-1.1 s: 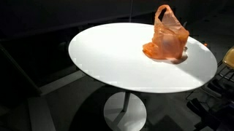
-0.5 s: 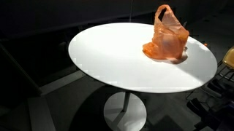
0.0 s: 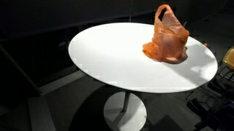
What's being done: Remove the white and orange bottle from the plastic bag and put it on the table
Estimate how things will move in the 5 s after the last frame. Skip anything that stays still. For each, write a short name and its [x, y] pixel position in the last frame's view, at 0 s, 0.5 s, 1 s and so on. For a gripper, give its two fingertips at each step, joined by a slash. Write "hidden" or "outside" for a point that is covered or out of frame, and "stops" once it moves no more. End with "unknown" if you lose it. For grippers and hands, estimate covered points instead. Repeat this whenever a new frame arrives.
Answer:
white and orange bottle: [180, 36] [180, 36] [180, 36] [180, 36] [180, 36] [180, 36] [180, 36] [180, 36] [180, 35] [180, 31] [180, 28]
black robot gripper: outside outside outside outside outside [193, 11]/[204, 9] [183, 22]/[193, 19] [178, 27]/[188, 25] [177, 29]/[185, 26] [178, 24]/[185, 22] [180, 19]/[184, 17]

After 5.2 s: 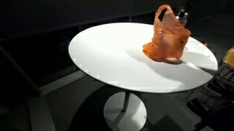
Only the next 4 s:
white and orange bottle: [180, 27] [183, 30] [185, 33] [187, 36] [187, 37] [187, 38] stops
black robot gripper: [180, 17]/[184, 16] [184, 21]/[188, 19] [188, 25]/[191, 23] [191, 27]/[195, 25] [190, 24]/[197, 22] [190, 20]/[199, 18] [189, 17]/[201, 16] outside outside

